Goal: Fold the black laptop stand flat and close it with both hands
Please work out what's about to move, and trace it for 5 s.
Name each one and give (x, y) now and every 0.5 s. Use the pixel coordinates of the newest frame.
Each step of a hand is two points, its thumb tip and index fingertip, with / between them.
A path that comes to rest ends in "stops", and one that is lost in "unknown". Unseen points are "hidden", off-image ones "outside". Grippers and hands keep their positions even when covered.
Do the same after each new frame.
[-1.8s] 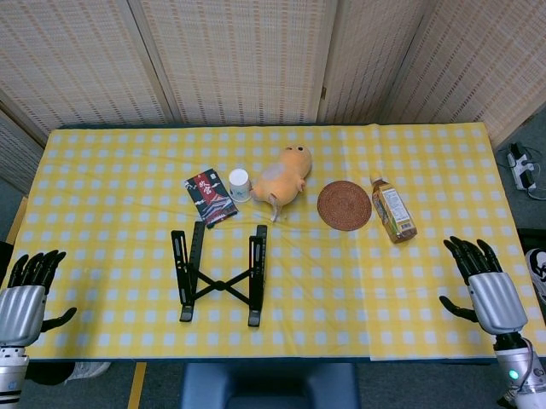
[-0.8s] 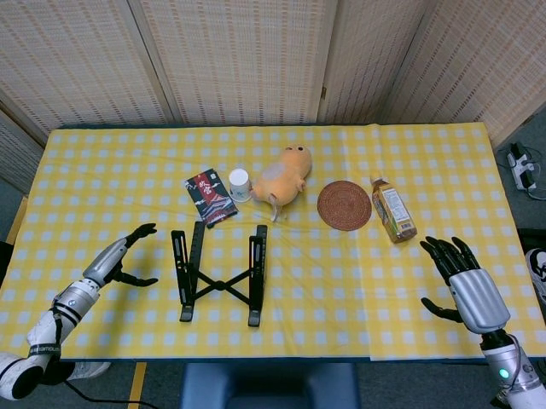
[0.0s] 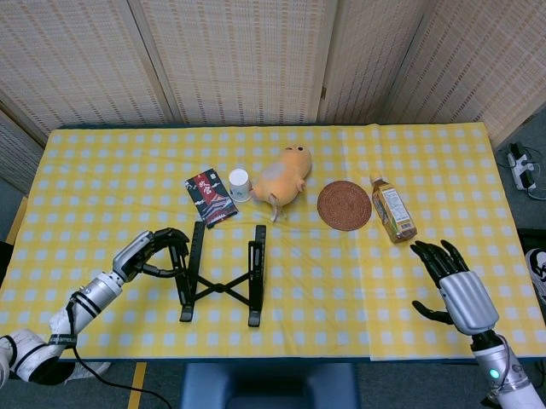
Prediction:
left robot hand: (182, 271)/(188, 249) (171, 301)/(178, 280) (167, 322)/(175, 299) (169, 324)/(178, 301) (171, 323)/(178, 301) stops
right robot hand: (412, 302)/(410, 245) (363, 316)/(351, 257) (305, 326)/(287, 267) (260, 326)/(241, 271) (248, 329)/(230, 281) (250, 334)/(231, 289) (253, 338)/(234, 295) (261, 325)/(241, 280) (264, 322)/(257, 296) (258, 320)/(256, 303) (253, 316)/(255, 306)

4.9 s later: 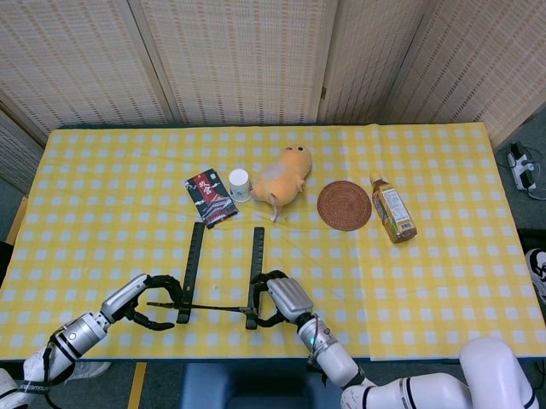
left robot hand: (174, 325)/(181, 303) (173, 326)/(180, 304) (172, 326)/(179, 304) (171, 326)/(180, 301) (170, 322)/(181, 286) (168, 320)/(176, 290) (176, 318)/(177, 299) (173, 314)/(174, 299) (175, 315)/(176, 303) (178, 313)/(178, 306) (179, 311)/(179, 306)
right robot hand: (254, 317)/(255, 306) (249, 314)/(253, 307) (247, 314)/(251, 308) (247, 313)/(250, 305) (252, 308)/(243, 289) (252, 307)/(239, 285) (250, 309)/(237, 287) stops

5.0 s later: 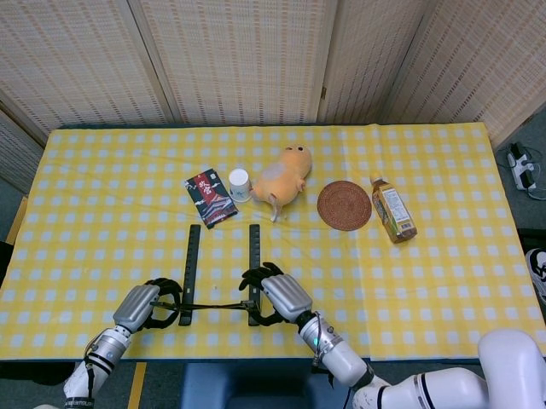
black laptop stand: (218, 283) (220, 283) (220, 282) (220, 280) (223, 275) (223, 275) (223, 275) (224, 276) (233, 279) (241, 284) (242, 285)
left robot hand: (179, 311)/(179, 306) (178, 312)/(182, 300) (168, 312)/(179, 283) (160, 305)/(170, 275) (158, 295)/(169, 265) (162, 264)/(177, 236) (171, 254)/(192, 213) (184, 252)/(204, 212) (197, 258)/(216, 219) (205, 263)/(223, 223) (205, 265)/(222, 223)
right robot hand: (251, 312)/(240, 290) (251, 313)/(239, 282) (251, 305)/(236, 255) (257, 285)/(243, 231) (265, 262)/(259, 213) (273, 284)/(252, 241) (286, 287)/(263, 248) (291, 283)/(268, 244) (297, 282)/(273, 247) (298, 284)/(282, 264) (289, 286)/(278, 275)

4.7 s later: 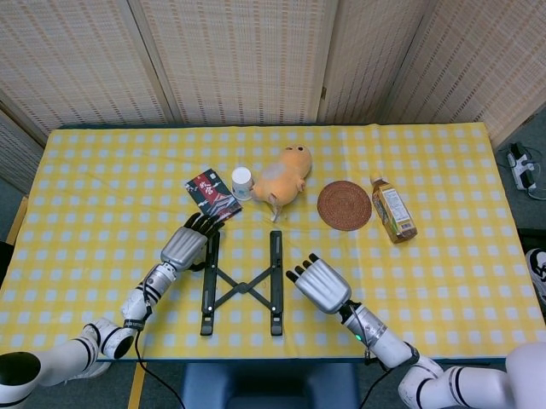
left robot hand: (206, 264)/(224, 223) (204, 265)/(220, 223) (203, 265)/(218, 224) (204, 265)/(220, 225) (209, 266)/(225, 229) (215, 270)/(229, 234) (222, 275)/(237, 237) (214, 276)/(231, 230) (198, 271)/(209, 222) (190, 268)/(200, 219) (186, 268)/(195, 219)
right robot hand: (296, 284)/(287, 273) (283, 287)/(270, 277) (280, 288)/(264, 277) (275, 288)/(258, 278) (270, 289)/(252, 279) (264, 292)/(245, 282) (260, 293)/(240, 283) (258, 296)/(232, 283) (253, 299)/(227, 286) (248, 303)/(217, 290) (247, 304)/(216, 291)

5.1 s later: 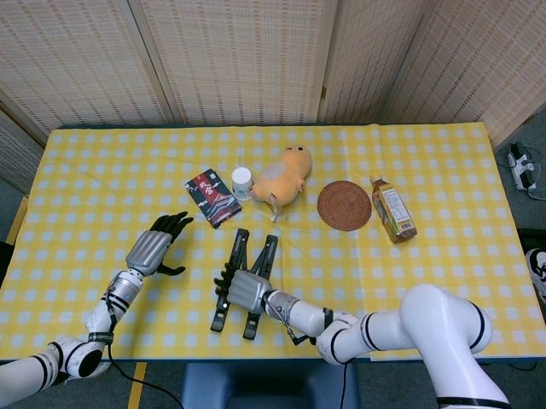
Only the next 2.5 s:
black laptop stand: (245, 283) (247, 283) (250, 283) (253, 283) stops
left robot hand: (185, 268)/(194, 219) (186, 269)/(194, 220) (186, 269)/(195, 220) (188, 269)/(197, 220) (178, 262)/(187, 212) (132, 251)/(132, 198)
right robot hand: (247, 304)/(216, 291) (247, 304)/(218, 291) (247, 304)/(219, 291) (250, 302)/(224, 290) (249, 298)/(214, 276) (338, 272)/(307, 223)

